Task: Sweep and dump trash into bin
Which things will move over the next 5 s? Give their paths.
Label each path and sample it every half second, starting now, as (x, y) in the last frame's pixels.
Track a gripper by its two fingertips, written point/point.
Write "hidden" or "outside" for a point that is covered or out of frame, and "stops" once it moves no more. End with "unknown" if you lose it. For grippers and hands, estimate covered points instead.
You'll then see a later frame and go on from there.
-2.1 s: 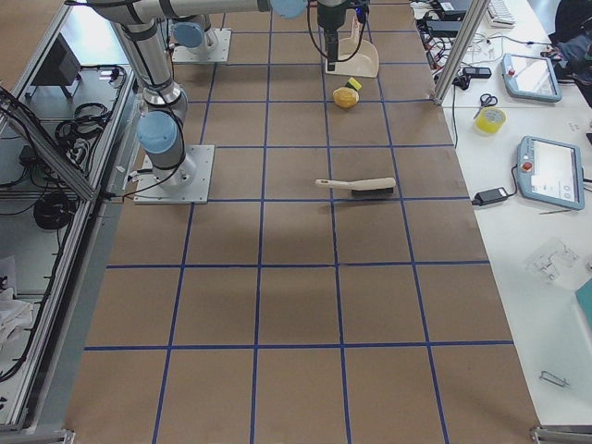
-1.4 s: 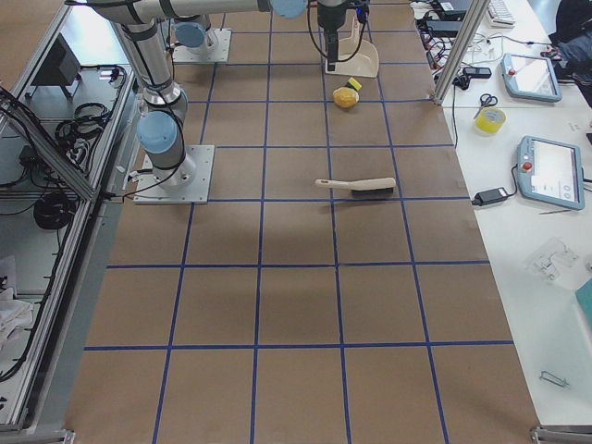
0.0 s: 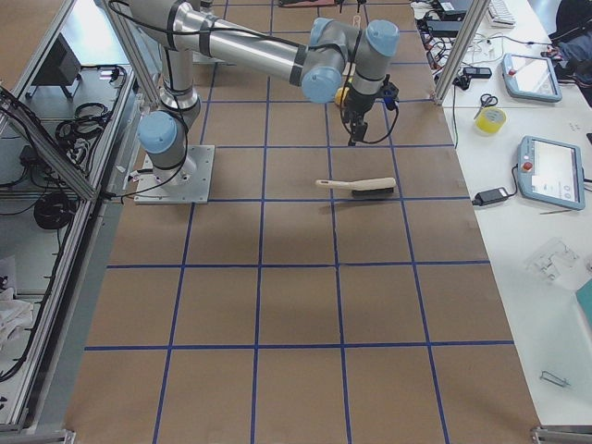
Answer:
beige hand brush with black bristles: (360, 187) (360, 187) (360, 187) (360, 186) (359, 184) (359, 183) (359, 178) (360, 171) (354, 157) (343, 137) (331, 116)
robot's left gripper: (358, 15)/(342, 14) (362, 24)/(346, 23) (362, 30)/(347, 29) (361, 32)/(348, 31) stops
robot's right gripper: (345, 126)/(351, 147) (336, 169)/(344, 189) (330, 181)/(338, 198) (326, 186)/(330, 195) (326, 184)/(330, 194) (327, 185)/(331, 193) (329, 185)/(332, 191) (329, 175)/(330, 180) (324, 155)/(324, 160) (317, 127)/(316, 131) (304, 99)/(302, 104)

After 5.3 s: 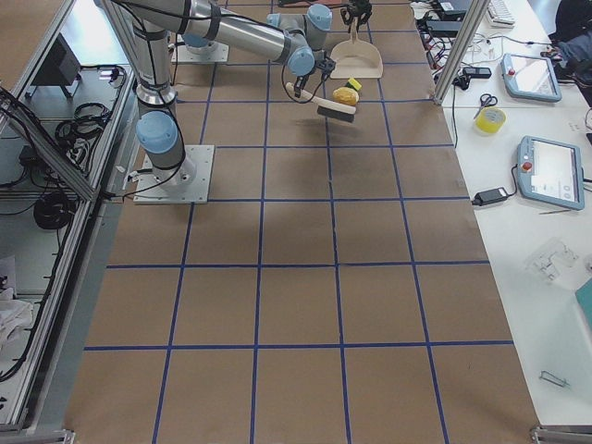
beige hand brush with black bristles: (326, 105) (327, 101) (329, 96) (337, 86) (345, 75) (351, 64) (352, 57) (353, 65) (354, 74) (358, 89) (367, 115)
beige dustpan: (356, 55) (356, 55) (356, 55) (356, 55) (356, 55) (356, 55) (356, 56) (357, 56) (358, 57) (359, 52) (360, 40)
yellow-orange potato-like lump: (345, 97) (346, 95) (347, 92) (352, 81) (357, 70) (362, 60) (364, 54) (364, 56) (365, 59) (365, 60) hidden
yellow and green sponge: (353, 84) (354, 83) (355, 82) (354, 72) (352, 62) (351, 58) (351, 66) (351, 65) (351, 64) (352, 64) hidden
robot's left gripper: (357, 34)/(351, 34) (357, 34)/(351, 34) (357, 34)/(351, 34) (357, 34)/(351, 34) (357, 34)/(351, 34) (357, 34)/(351, 34) (357, 34)/(351, 34) (357, 34)/(351, 34) (357, 35)/(351, 35) (358, 33)/(352, 33) (358, 18)/(351, 18)
robot's right gripper: (300, 92)/(297, 96) (300, 84)/(297, 88) (305, 83)/(303, 88) (314, 76)/(312, 80) (319, 69)/(317, 73) (320, 57)/(320, 62) (320, 54)/(320, 59) (318, 66)/(318, 70) (320, 70)/(320, 75) (331, 80)/(331, 84) (338, 108)/(338, 113)

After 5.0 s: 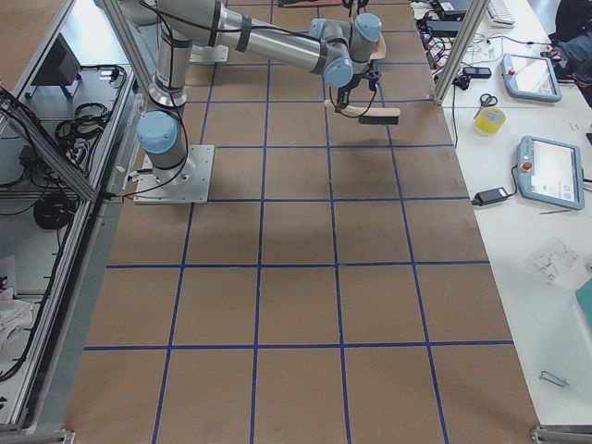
beige hand brush with black bristles: (367, 114) (368, 142) (369, 170) (368, 184) (365, 186) (362, 188) stops
robot's left gripper: (358, 19)/(351, 19) outside outside outside outside outside outside outside outside outside outside
robot's right gripper: (338, 106)/(338, 111) (337, 144)/(337, 151) (339, 173)/(340, 180) (335, 181)/(335, 187) (330, 183)/(330, 190) (330, 182)/(330, 188) (328, 182)/(328, 188) (328, 182)/(328, 189) (328, 182)/(329, 190) (329, 181)/(329, 191) (337, 174)/(339, 192)

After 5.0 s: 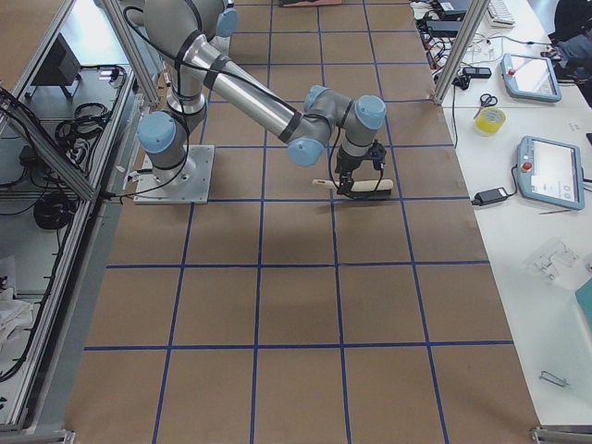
beige dustpan: hidden hidden hidden hidden hidden hidden hidden hidden (327, 7) (341, 28) (351, 43)
robot's left gripper: outside outside outside outside outside outside outside outside outside (344, 3)/(337, 4) (349, 21)/(342, 21)
robot's right gripper: (337, 176)/(338, 192) (336, 144)/(338, 167) (336, 116)/(337, 138) (341, 78)/(339, 97) (331, 56)/(331, 75) (329, 58)/(328, 77) stops

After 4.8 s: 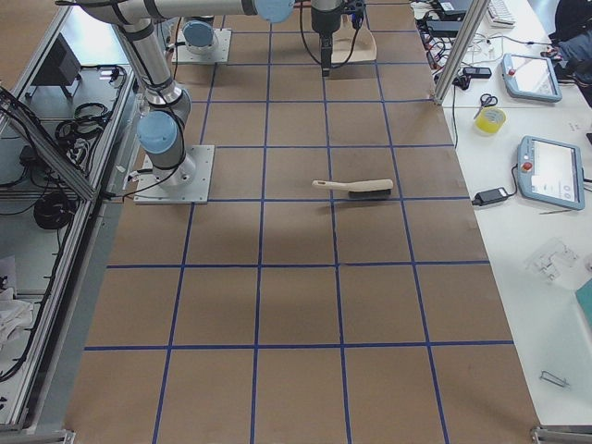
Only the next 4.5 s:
robot's left gripper: (348, 18)/(341, 18) (351, 22)/(344, 22) (353, 25)/(346, 25) (353, 26)/(346, 27) (357, 24)/(345, 24) (362, 9)/(348, 11) outside outside outside outside

